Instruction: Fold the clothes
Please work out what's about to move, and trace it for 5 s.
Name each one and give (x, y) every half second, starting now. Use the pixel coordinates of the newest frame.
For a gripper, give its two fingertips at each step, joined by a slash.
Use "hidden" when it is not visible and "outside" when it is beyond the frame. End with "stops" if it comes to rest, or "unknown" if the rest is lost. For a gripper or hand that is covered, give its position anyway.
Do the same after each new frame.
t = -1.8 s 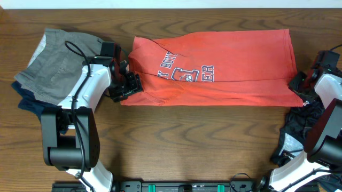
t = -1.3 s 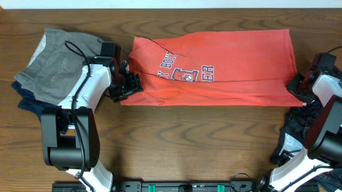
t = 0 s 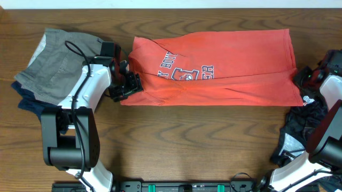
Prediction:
red printed t-shirt: (215, 70) (215, 70) (215, 72) (219, 76) (219, 81) (216, 85) (213, 90) stops
robot's left gripper: (128, 96)/(143, 90) (128, 97)/(142, 91) (129, 106)/(141, 101) (127, 118)/(137, 114) (121, 104)/(139, 97) (128, 116)/(129, 115) (116, 122)/(121, 120) (107, 91)/(125, 82) (126, 40)/(144, 35) (140, 60)/(156, 57) (145, 62)/(162, 61)
robot's right gripper: (295, 81)/(298, 84) (286, 90)/(291, 93) (287, 104)/(289, 105) (294, 116)/(295, 117) (294, 115)/(296, 117) (294, 115)/(296, 117) (294, 116)/(295, 117) (300, 90)/(307, 97) (287, 88)/(295, 93) stops

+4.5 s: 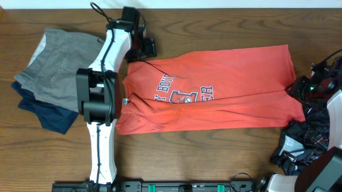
red printed t-shirt: (213, 91) (213, 91) (212, 91) (211, 90) (211, 90) (211, 90) (211, 90) (211, 90) (211, 94) (211, 102) (211, 108)
robot's left gripper: (140, 60)/(156, 57) (145, 62)/(162, 61) (144, 62)/(160, 61) (151, 65)/(152, 65) (150, 55)/(151, 55) (149, 57)/(150, 57) (149, 57)/(150, 57) (149, 57)/(150, 57) (147, 65)/(147, 65) (139, 84)/(140, 84) (143, 103)/(144, 102)
robot's right gripper: (286, 89)/(294, 95) (286, 89)/(294, 95) (286, 90)/(294, 95) (287, 90)/(293, 95) (280, 86)/(288, 90) (283, 62)/(291, 66) (278, 43)/(288, 47) (283, 47)/(283, 47) (291, 53)/(291, 53) (309, 80)/(309, 80) (313, 90)/(313, 90)

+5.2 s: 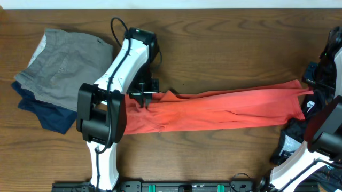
red printed t-shirt: (211, 110) (211, 110) (211, 110) (210, 110) (209, 110) (206, 109) (195, 109) (187, 110) stops
robot's left gripper: (144, 108)/(147, 108) (141, 106)/(152, 106) (142, 112)/(152, 111) (140, 117)/(148, 116) (136, 110)/(145, 109) (119, 96)/(131, 92) (119, 96)/(131, 92) (119, 96)/(132, 92) (117, 99)/(134, 94) (118, 110)/(140, 105) (123, 114)/(142, 111)
robot's right gripper: (312, 89)/(313, 90) (309, 89)/(316, 92) (303, 97)/(312, 101) (291, 101)/(302, 106) (291, 102)/(291, 102) (286, 89)/(286, 89) (238, 91)/(238, 91) (213, 100)/(221, 98) (226, 99)/(236, 97) (249, 96)/(261, 96) (249, 96)/(262, 96)

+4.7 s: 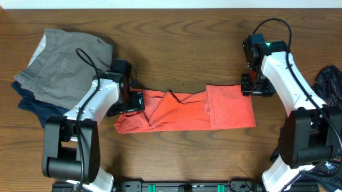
red printed t-shirt: (186, 110) (188, 110) (169, 109) (181, 109) (190, 110) (195, 111) (196, 111) (197, 108) (197, 108) (201, 106) (206, 105)
robot's left gripper: (119, 112)/(141, 109) (133, 113)/(139, 112) (115, 104)/(116, 104) (154, 96)/(155, 96) (196, 99)/(197, 99) (207, 97)/(208, 97) (205, 100)/(217, 100) (172, 70)/(185, 67) (167, 82)/(179, 79) (163, 102)/(176, 98) (164, 122)/(173, 120)
robot's right gripper: (249, 96)/(262, 96) (249, 96)/(262, 96) (265, 96)/(277, 98) (271, 98)/(284, 100) (269, 98)/(281, 100) (268, 98)/(280, 100) (268, 98)/(280, 100) (234, 91)/(243, 91) (198, 99)/(205, 97) (215, 127)/(224, 126) (228, 97)/(240, 95)

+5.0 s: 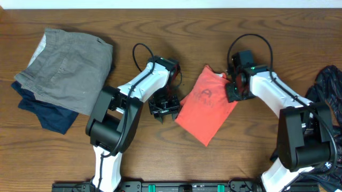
red printed t-shirt: (207, 105) (208, 104) (208, 104) (210, 106) (165, 71) (101, 51) (78, 59) (74, 65) (70, 65) stops
robot's left gripper: (164, 121)/(173, 119) (172, 76)/(195, 74) (189, 83)/(206, 82) (212, 97)/(214, 97) (174, 62)/(175, 62) (86, 35)/(87, 34) (35, 56)/(53, 38) (73, 57)/(90, 41) (106, 109)/(133, 103) (95, 115)/(124, 108) (93, 129)/(121, 123)
robot's right gripper: (231, 97)/(243, 95) (242, 89)/(260, 87) (242, 98)/(260, 97) (242, 97)/(260, 96) (247, 97)/(265, 97) (253, 97)/(270, 98) (252, 97)/(270, 98) (244, 93)/(272, 97) (241, 94)/(266, 100) (252, 93)/(281, 98) (270, 114)/(301, 123)

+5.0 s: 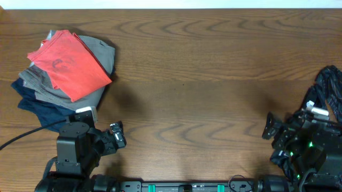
robot's left gripper: (93, 129)/(121, 123) (93, 130)/(121, 123) (93, 130)/(121, 123) (93, 130)/(122, 123) (93, 130)/(121, 123) (93, 130)/(122, 123) (93, 130)/(121, 124) (87, 131)/(114, 123) (89, 110)/(115, 104) stops
robot's right gripper: (270, 113)/(302, 122) (266, 129)/(297, 138) (268, 128)/(300, 137) (267, 102)/(296, 107) (254, 106)/(283, 107) stops

